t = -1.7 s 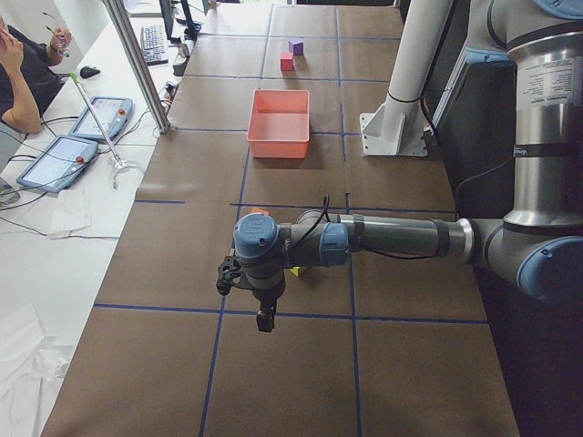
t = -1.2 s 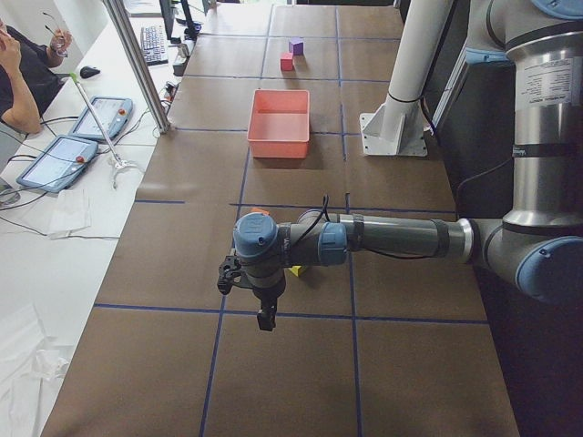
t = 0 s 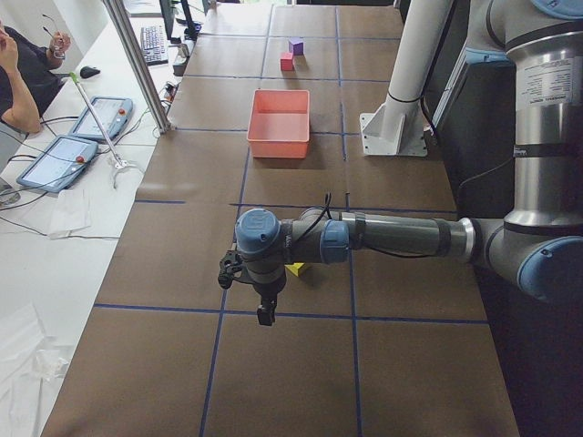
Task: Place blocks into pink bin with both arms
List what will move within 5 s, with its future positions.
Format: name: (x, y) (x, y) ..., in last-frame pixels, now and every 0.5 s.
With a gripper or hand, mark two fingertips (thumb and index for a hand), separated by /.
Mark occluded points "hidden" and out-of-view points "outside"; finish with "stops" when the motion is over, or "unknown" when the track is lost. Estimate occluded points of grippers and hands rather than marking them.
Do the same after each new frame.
purple block: (296, 46) (296, 46) (296, 46) (296, 46) (296, 46) (295, 44) (294, 41) (294, 43) (296, 57) (298, 74) (298, 95)
hand on the left: (0, 40)/(0, 29) (2, 42)/(4, 31) (4, 43)/(9, 32) (5, 45)/(13, 34) (3, 47)/(9, 39) (4, 46)/(9, 39) (8, 45)/(11, 36) (18, 46)/(21, 37) (41, 51)/(46, 45) (56, 55)/(62, 51) (55, 56)/(62, 52)
hand on the right: (56, 38)/(63, 36) (57, 39)/(64, 36) (58, 39)/(65, 36) (58, 39)/(66, 36) (58, 39)/(66, 36) (57, 39)/(65, 36) (56, 38)/(63, 36) (50, 36)/(56, 32) (34, 28)/(36, 20) (20, 22)/(18, 12) (7, 19)/(3, 11)
robot's left gripper: (273, 319)/(280, 287) (274, 309)/(282, 277) (274, 307)/(282, 275) (274, 307)/(282, 275) (277, 307)/(285, 275) (279, 306)/(287, 274) (279, 306)/(287, 274) (278, 305)/(286, 273) (278, 301)/(286, 269) (276, 276)/(289, 248) (281, 266)/(297, 242)
robot's right gripper: (314, 4)/outside (312, 4)/outside (311, 16)/(305, 11) (304, 33)/(297, 27) (303, 42)/(296, 35) (302, 48)/(296, 42) (300, 50)/(295, 45) (299, 42)/(293, 37) (298, 53)/(295, 49) (301, 79)/(301, 74) (300, 98)/(301, 92)

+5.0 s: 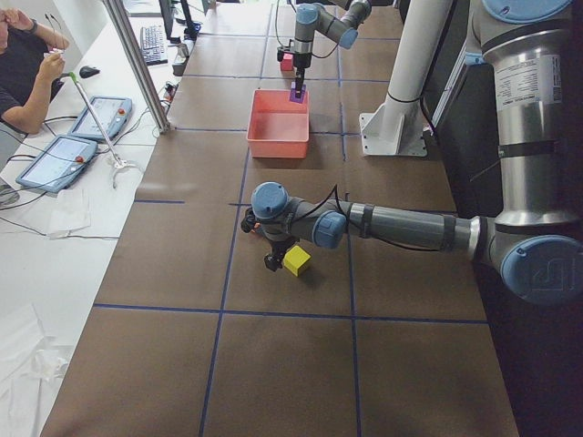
purple block: (298, 95) (294, 102) (291, 109) stops
yellow block: (297, 260) (297, 260) (297, 260) (298, 262) (296, 254) (294, 247) (294, 212) (294, 163) (294, 115) (293, 121) (291, 128)
hand on the left: (55, 56)/(62, 52) (35, 51)/(41, 46) (16, 46)/(21, 39) (5, 44)/(11, 37) (28, 59)/(34, 58) (51, 74)/(56, 79) (64, 82)/(70, 88) (73, 85)/(80, 91) (81, 89)/(90, 95) stops
hand on the right: (7, 19)/(3, 11) (18, 26)/(14, 18) (28, 34)/(25, 25) (20, 28)/(16, 19) (40, 49)/(40, 43) (59, 69)/(65, 68) (67, 76)/(74, 77) (70, 78)/(77, 78) stops
robot's left gripper: (281, 266)/(297, 242) (285, 265)/(302, 243) (285, 265)/(302, 246) (288, 268)/(304, 250) (293, 271)/(308, 255) (292, 261)/(302, 250) (283, 220)/(290, 209) (285, 150)/(290, 139) (296, 125)/(298, 116) (293, 133)/(295, 124) (294, 131)/(295, 118)
robot's right gripper: (300, 98)/(301, 92) (295, 101)/(298, 91) (295, 100)/(298, 91) (295, 100)/(298, 91) (295, 99)/(298, 90) (294, 84)/(298, 76) (297, 69)/(301, 62) (294, 62)/(298, 55) (292, 54)/(296, 46) (292, 50)/(295, 41) (285, 53)/(286, 43)

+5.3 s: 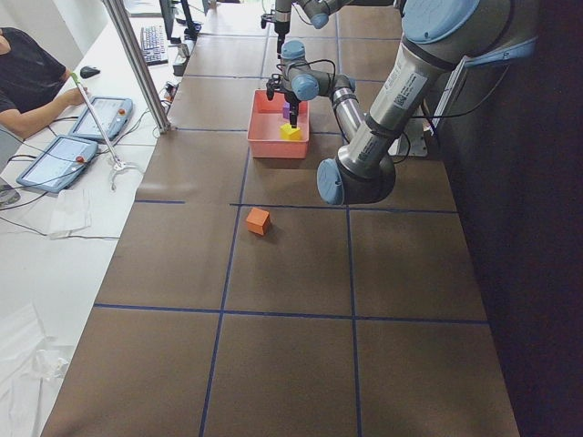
red block: hidden hidden hidden hidden (283, 55) hidden hidden hidden hidden (264, 119) (264, 119)
robot's left gripper: (294, 129)/(296, 115) (295, 127)/(296, 114) (296, 122)/(298, 108) (298, 114)/(300, 98) (292, 115)/(294, 98) (284, 136)/(285, 119) (278, 166)/(282, 150) (277, 180)/(281, 163) (272, 197)/(281, 182) (260, 213)/(270, 198) (251, 218)/(262, 201)
robot's right gripper: (282, 59)/(284, 49) (284, 61)/(286, 51) (286, 64)/(288, 54) (290, 69)/(291, 60) (288, 66)/(288, 60) (286, 73)/(287, 69) (281, 99)/(284, 95) (274, 109)/(279, 103) (270, 94)/(276, 88) (281, 66)/(285, 61) (290, 56)/(293, 51)

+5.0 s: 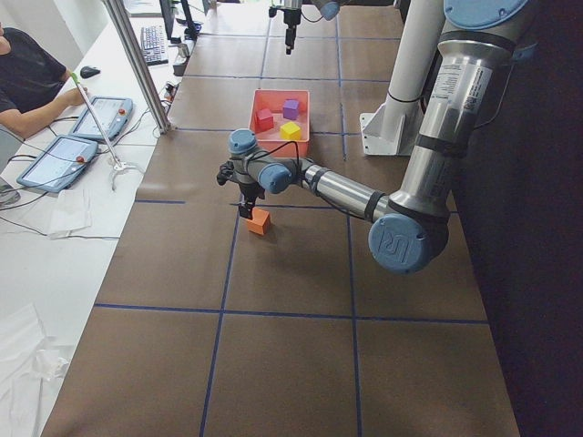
orange block: (259, 221) (259, 221) (259, 204) (259, 178) (260, 158) (261, 150) (263, 142) hidden hidden hidden (263, 139)
robot's left gripper: (251, 218)/(262, 201) (253, 226)/(263, 207) (257, 233)/(267, 214) (258, 212)/(265, 201) (263, 149)/(266, 136) (267, 130)/(269, 118) (266, 134)/(269, 119) (261, 136)/(265, 116) (262, 174)/(267, 152) (247, 230)/(258, 207) (256, 280)/(267, 251)
robot's right gripper: (290, 56)/(293, 51) (290, 55)/(293, 50) (290, 55)/(293, 50) (290, 55)/(293, 50) (291, 54)/(294, 49) (292, 53)/(294, 47) (292, 52)/(294, 47) (291, 48)/(293, 42) (291, 35)/(291, 27) (296, 21)/(295, 13) (305, 11)/(303, 3)

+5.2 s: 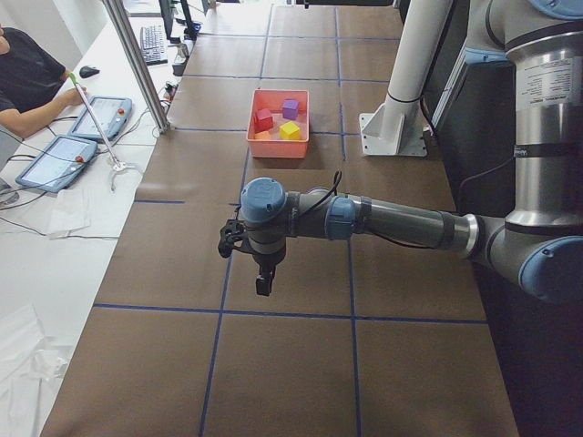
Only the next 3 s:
robot's left gripper: (267, 290)/(275, 259) (283, 300)/(286, 267) (283, 303)/(286, 270) (287, 307)/(289, 273) (294, 317)/(295, 283) (294, 327)/(293, 292) (288, 327)/(288, 293)

